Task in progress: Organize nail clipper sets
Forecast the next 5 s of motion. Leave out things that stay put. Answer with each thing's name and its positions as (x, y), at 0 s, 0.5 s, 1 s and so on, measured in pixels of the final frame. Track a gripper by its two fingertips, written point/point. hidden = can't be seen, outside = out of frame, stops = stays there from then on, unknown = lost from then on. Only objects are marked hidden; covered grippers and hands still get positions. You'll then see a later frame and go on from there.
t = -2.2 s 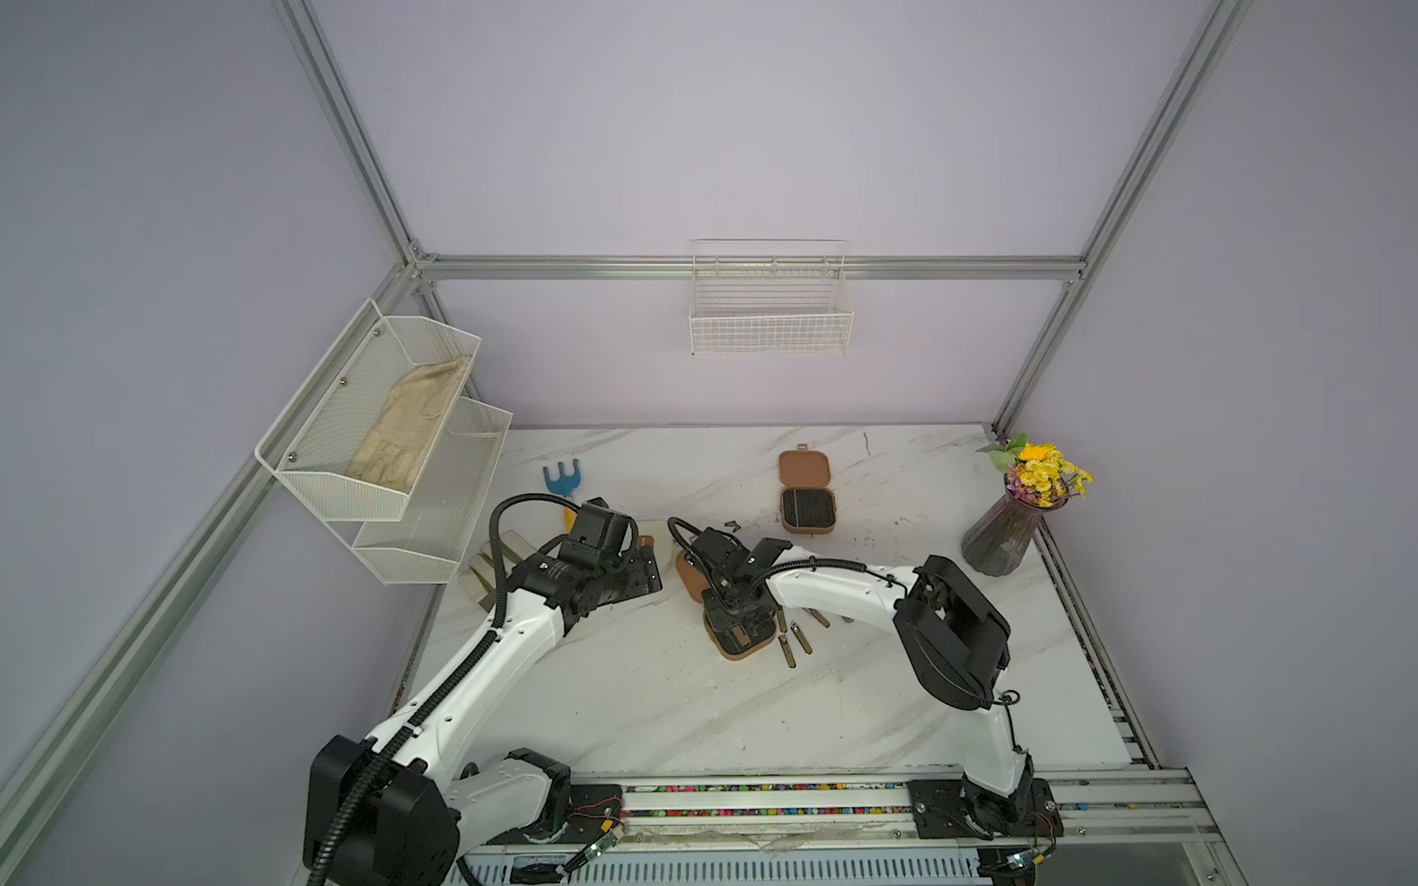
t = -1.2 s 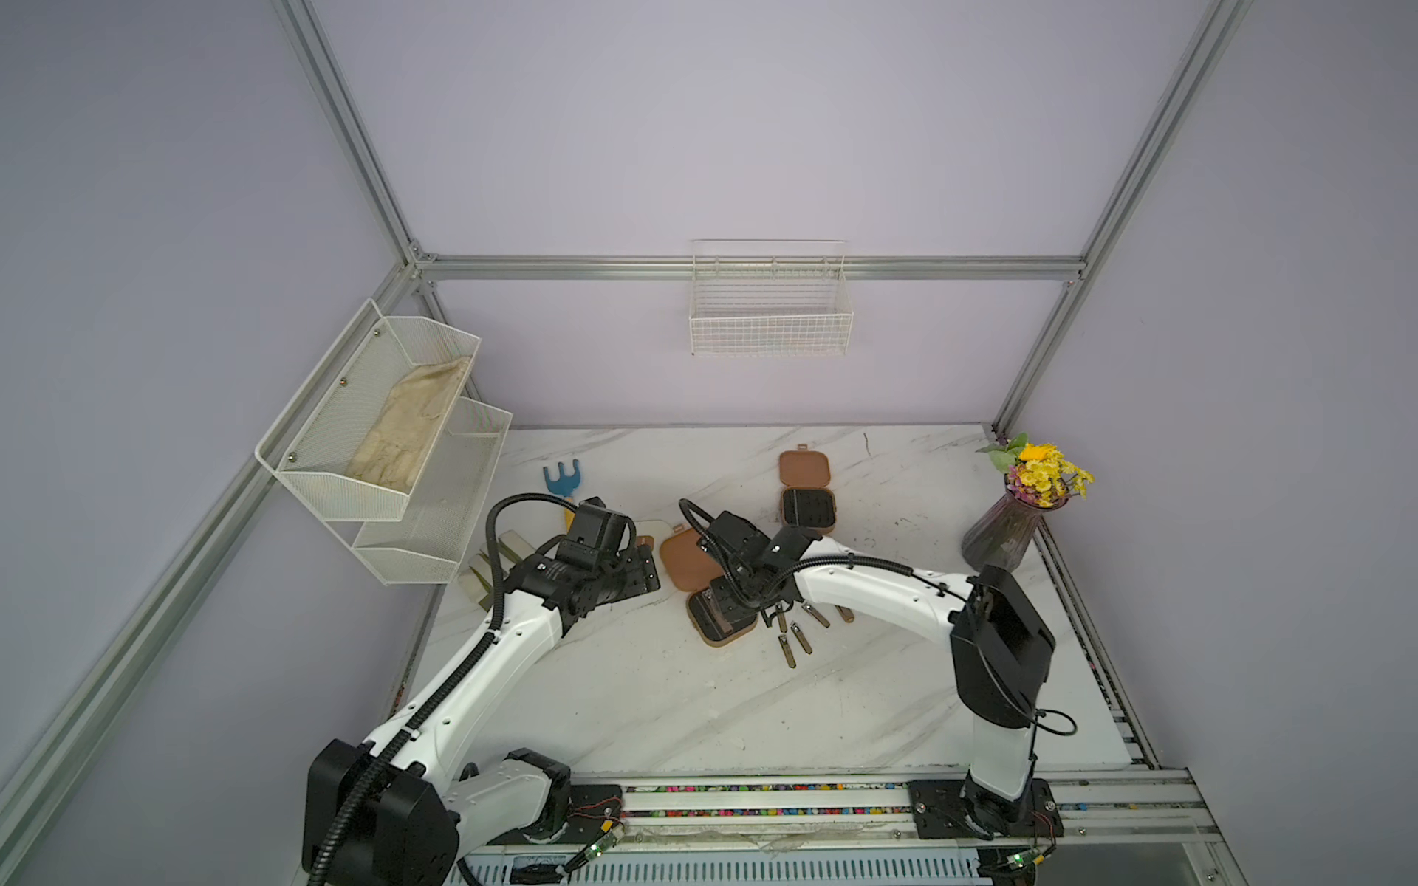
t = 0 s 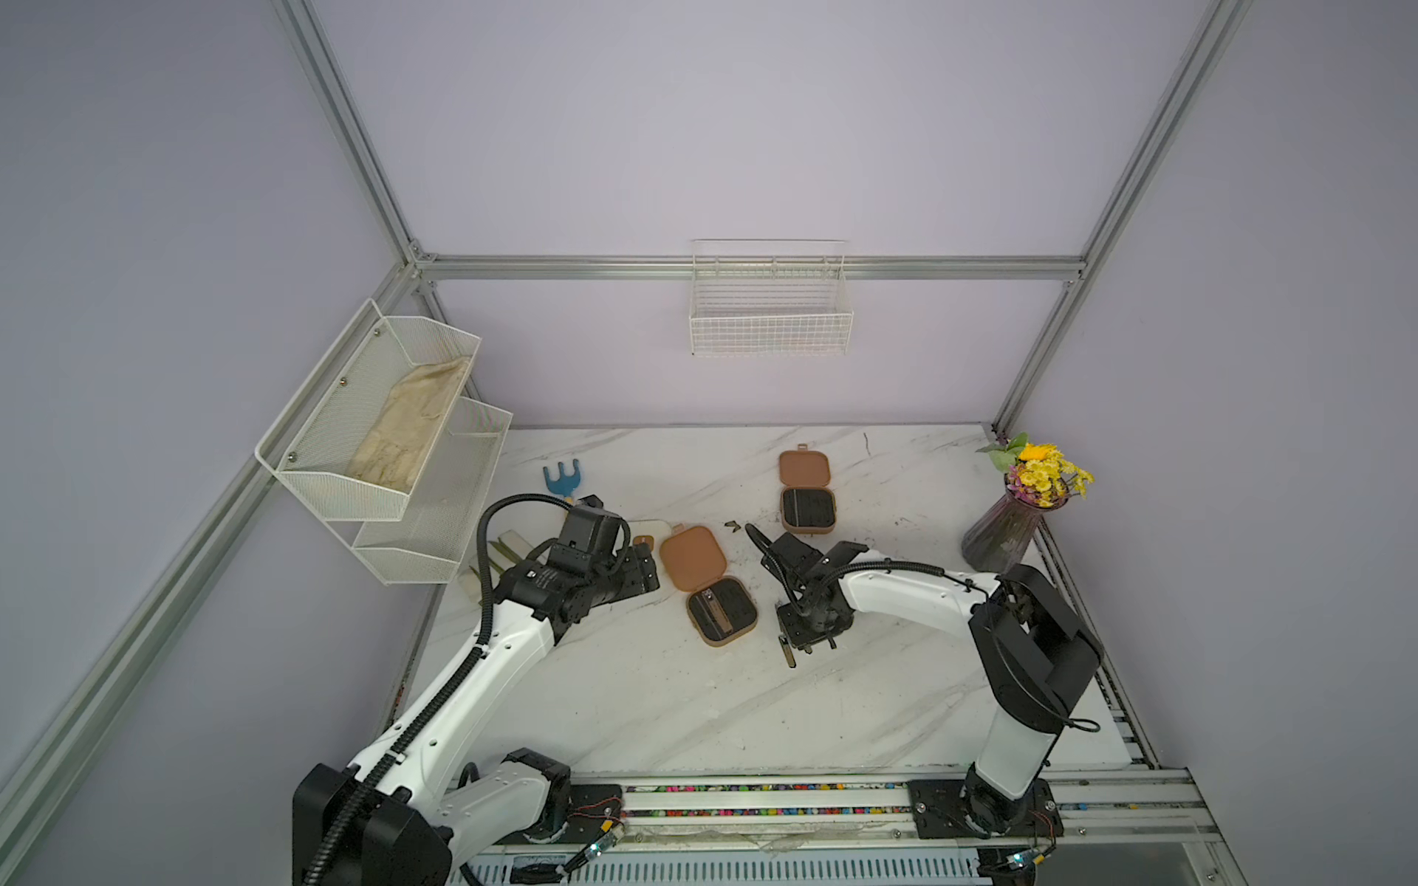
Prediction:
bronze nail clipper: (800, 638) (800, 638) (800, 638) (765, 610) (732, 614) stops
robot's right gripper: (797, 639)/(813, 632) (795, 639)/(805, 636) (799, 637)/(804, 635) (762, 573)/(767, 571) (729, 609)/(734, 607) stops

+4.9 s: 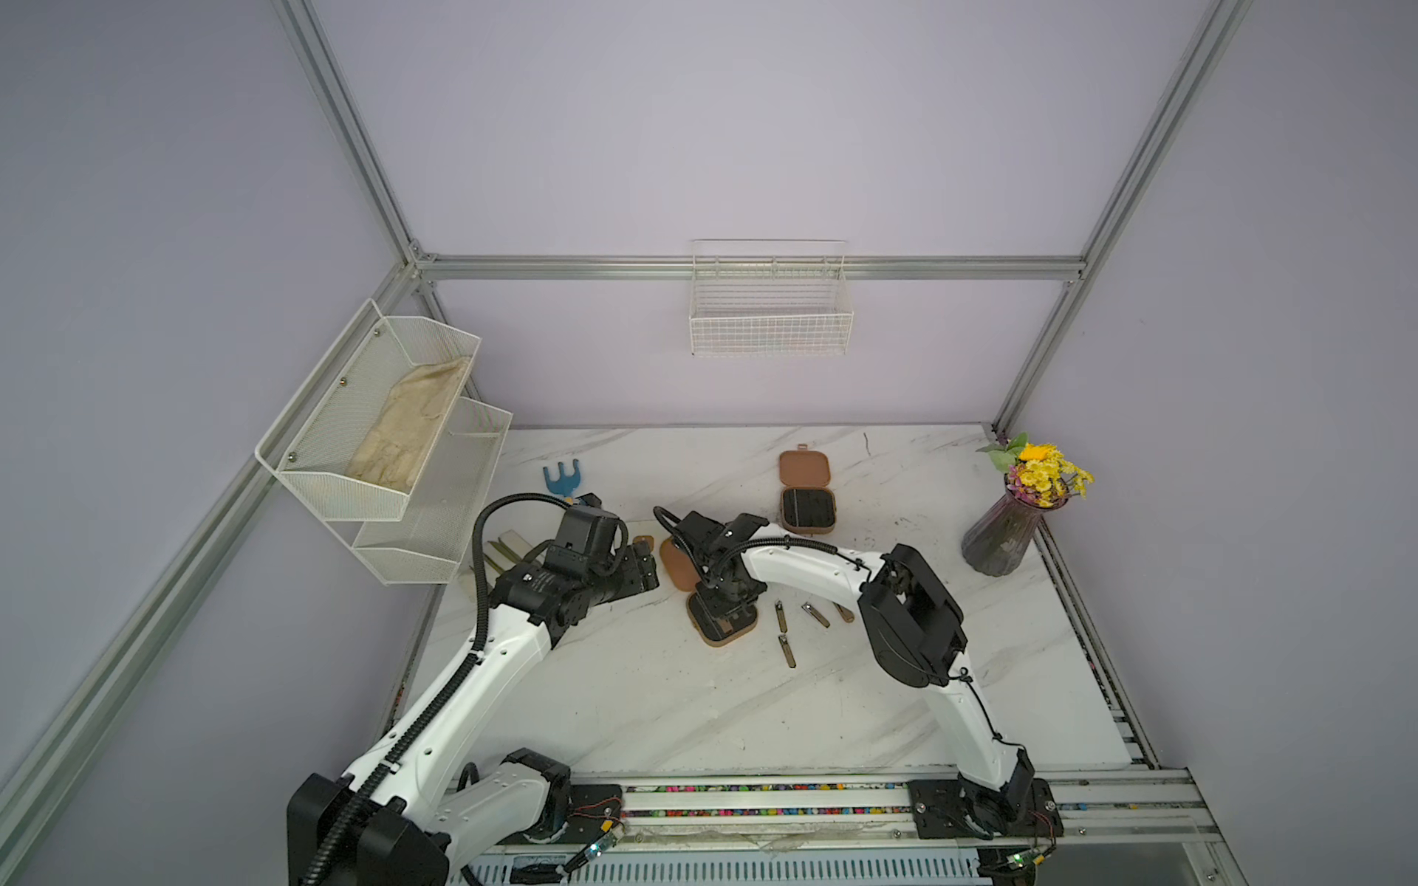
robot's right gripper: (725, 608)/(735, 602) (724, 607)/(736, 600) (724, 591)/(731, 587) (718, 591)/(722, 588) (720, 591)/(722, 589) (721, 594)/(723, 593) (726, 591)/(728, 590) (738, 573)/(745, 571) (804, 597)/(825, 586) (803, 620)/(823, 607) (805, 621)/(820, 612)

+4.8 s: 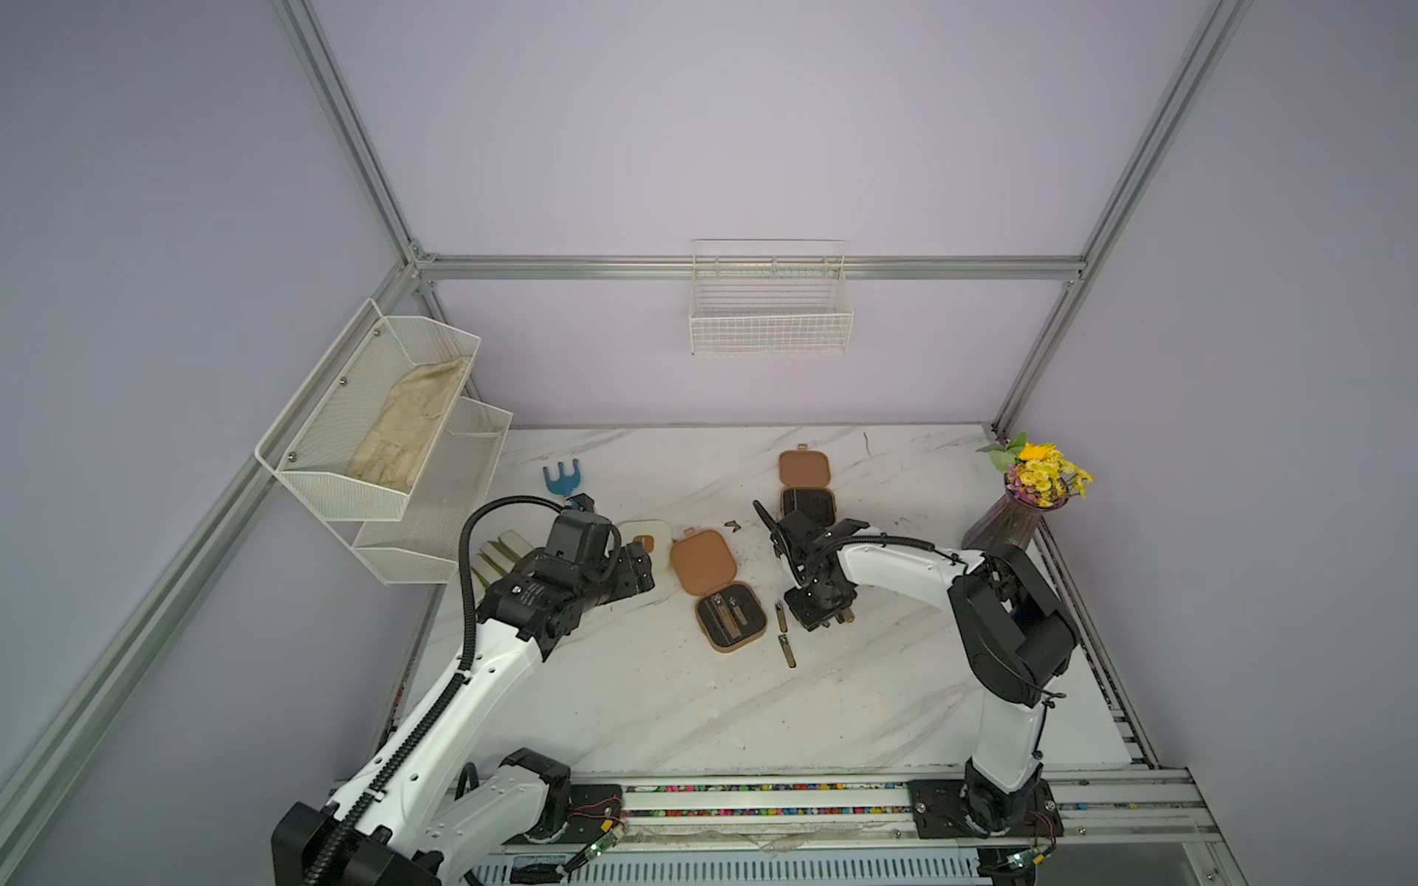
small slanted bronze nail clipper: (815, 614) (815, 614) (815, 614) (815, 614) (806, 601) (758, 609) (744, 616) stops
robot's right gripper: (804, 622)/(822, 611) (809, 622)/(822, 614) (811, 622)/(821, 617) (812, 621)/(817, 619) (814, 609)/(819, 607) (760, 603)/(765, 601) (748, 611)/(752, 609) stops

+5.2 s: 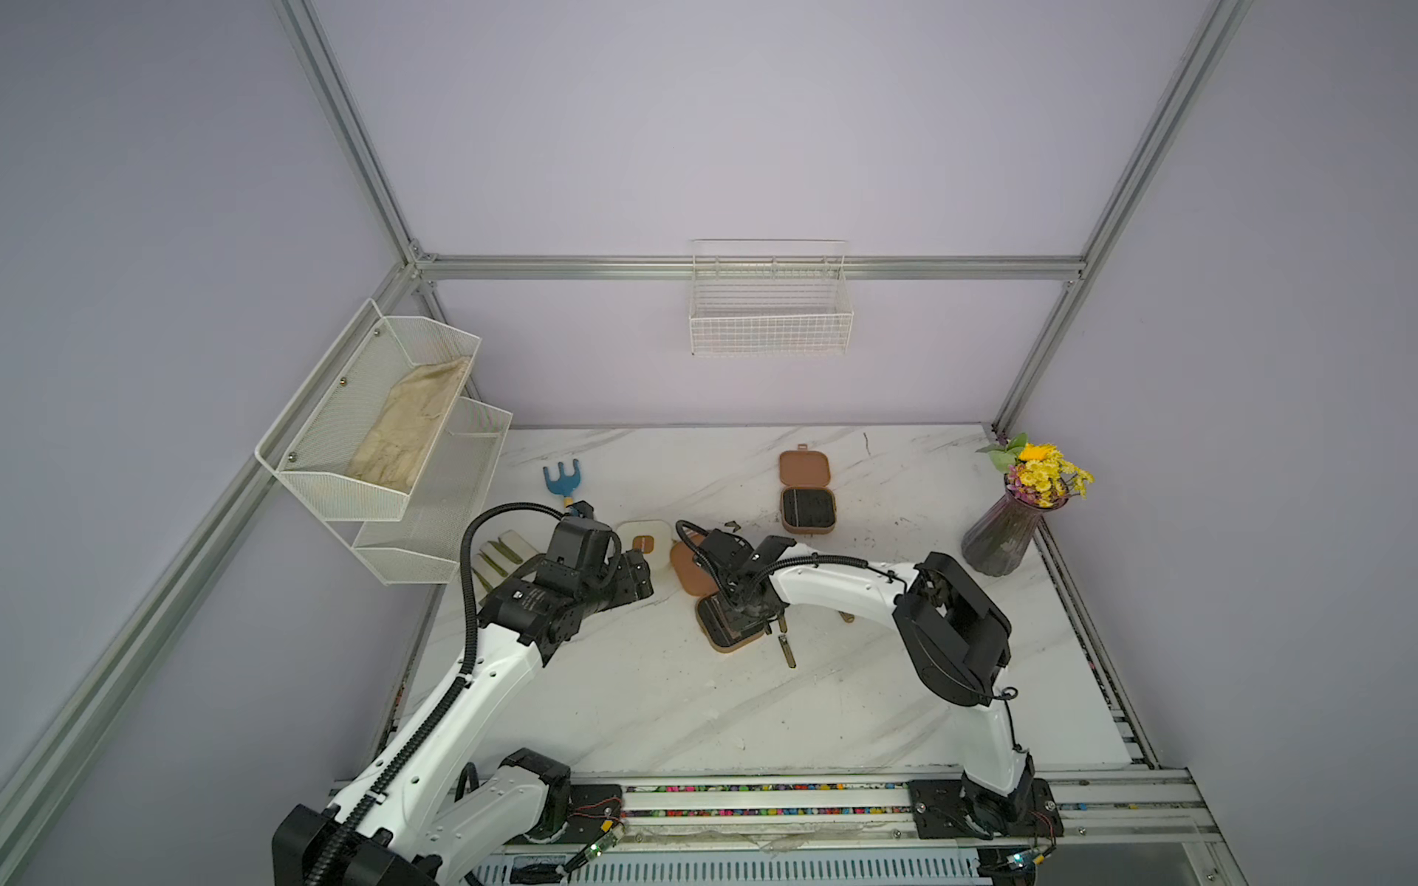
robot's left gripper: (601, 581)/(647, 568) (602, 582)/(648, 569) (602, 582)/(648, 568) (604, 583)/(650, 569) (604, 583)/(650, 569) (604, 583)/(650, 569) (603, 582)/(650, 569) (603, 582)/(649, 569) (602, 581)/(648, 568) (629, 561)/(675, 547) (668, 522)/(707, 509)
robot's right gripper: (750, 618)/(755, 616) (744, 611)/(755, 606) (742, 606)/(755, 600) (751, 599)/(752, 599) (754, 612)/(754, 612) (754, 615)/(755, 615) (755, 617)/(755, 617) (755, 617)/(755, 617) (740, 588)/(740, 588) (745, 612)/(770, 606) (744, 626)/(778, 638)

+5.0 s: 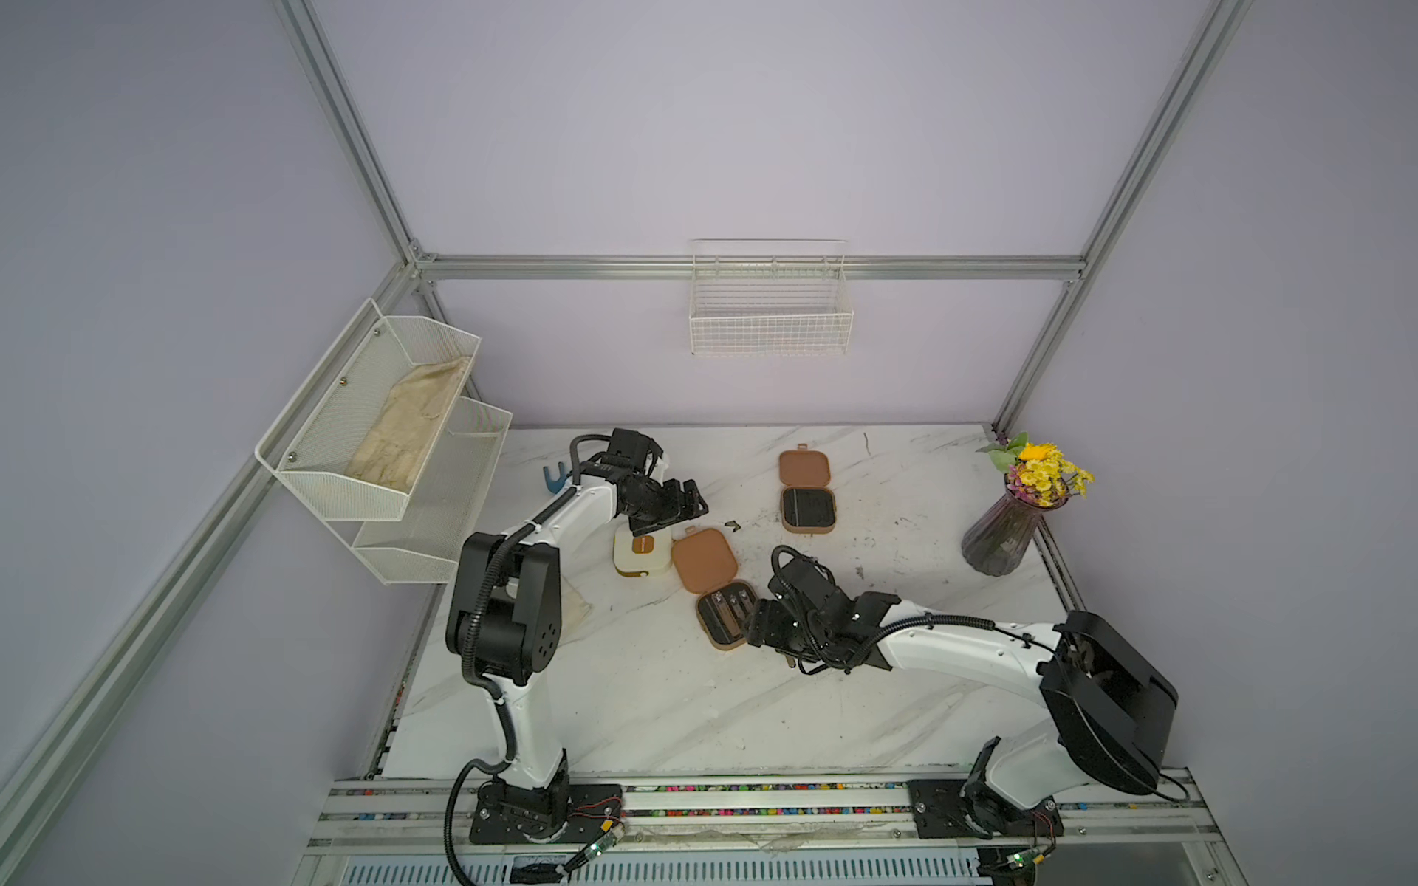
bronze nail clipper: (736, 616) (736, 614) (724, 602) (717, 588) (721, 584) (729, 587) hidden hidden hidden hidden hidden
small slanted bronze nail clipper: (747, 609) (747, 609) hidden (727, 576) (730, 576) (733, 578) hidden hidden hidden hidden hidden
robot's left gripper: (668, 522)/(707, 509) (680, 536)/(716, 524) (685, 522)/(720, 512) (692, 541)/(725, 531) (700, 559)/(733, 548) (707, 570)/(741, 560) (717, 592)/(753, 584) (671, 587)/(717, 581) (678, 593)/(722, 589) stops
robot's right gripper: (744, 626)/(778, 638) (732, 616)/(765, 634) (718, 608)/(750, 628) (716, 579)/(747, 598) (725, 559)/(756, 577) (741, 547)/(774, 563) (768, 537)/(805, 550) (776, 545)/(812, 558) (759, 566)/(782, 575) (742, 584)/(758, 590) (744, 589)/(761, 595)

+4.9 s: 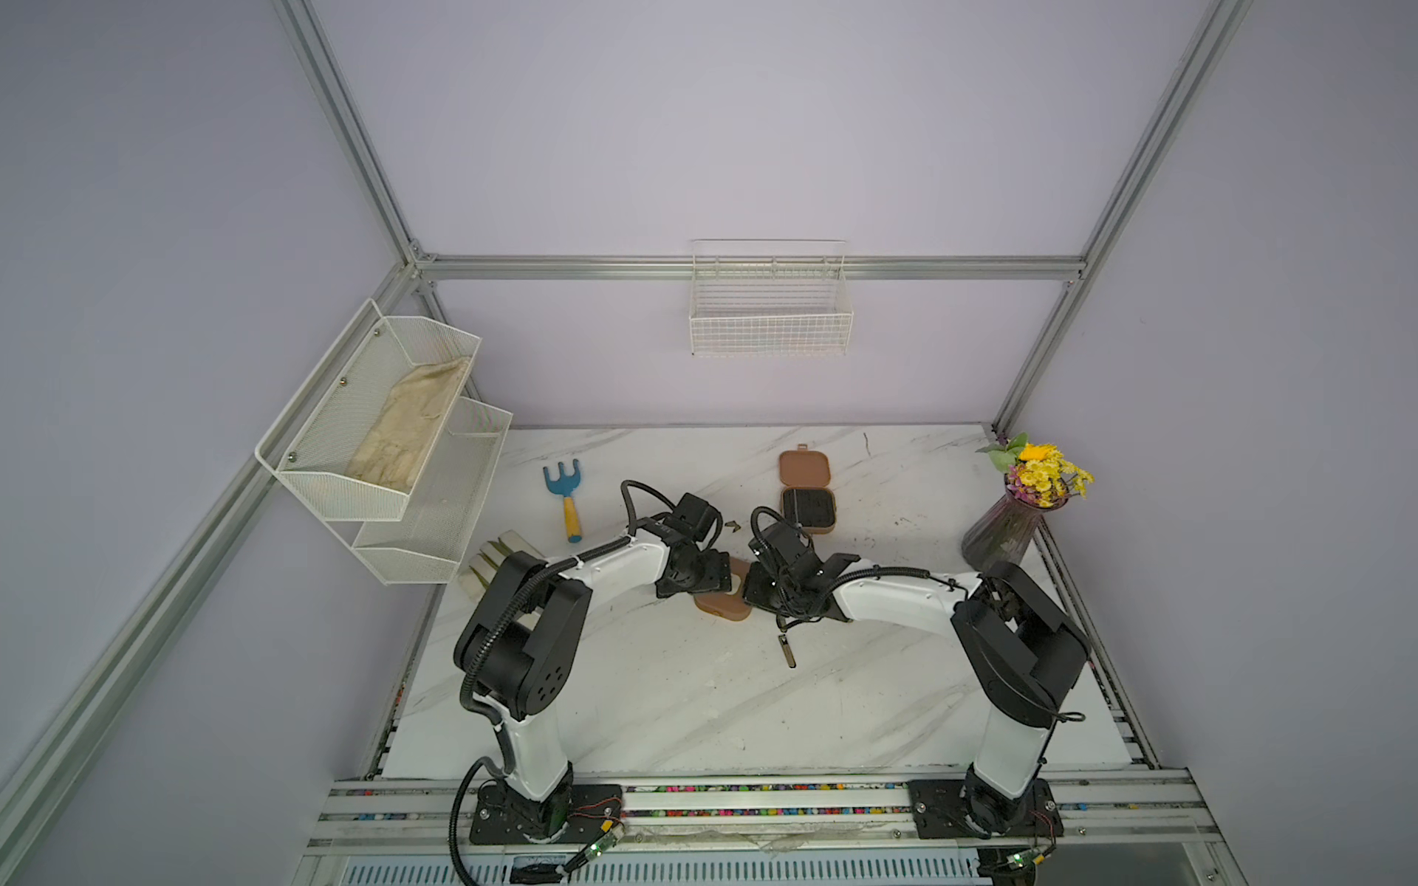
brown manicure case with label: (727, 587) (727, 587) (727, 587) (725, 584) (717, 570) (709, 556) (705, 546) stops
robot's left gripper: (683, 587)/(727, 582) (697, 581)/(735, 577) (701, 581)/(737, 577) (702, 582)/(738, 578) (702, 582)/(738, 579) (696, 566)/(732, 563) (683, 529)/(721, 525) (682, 480)/(728, 475) (677, 523)/(724, 518) stops
robot's right gripper: (744, 588)/(761, 594) (746, 591)/(761, 597) (745, 592)/(758, 598) (746, 596)/(758, 603) (748, 597)/(757, 604) (736, 580)/(745, 587) (718, 550)/(728, 557) (757, 512)/(784, 518) (822, 500)/(843, 502) (830, 508)/(843, 509) (833, 509)/(835, 509)

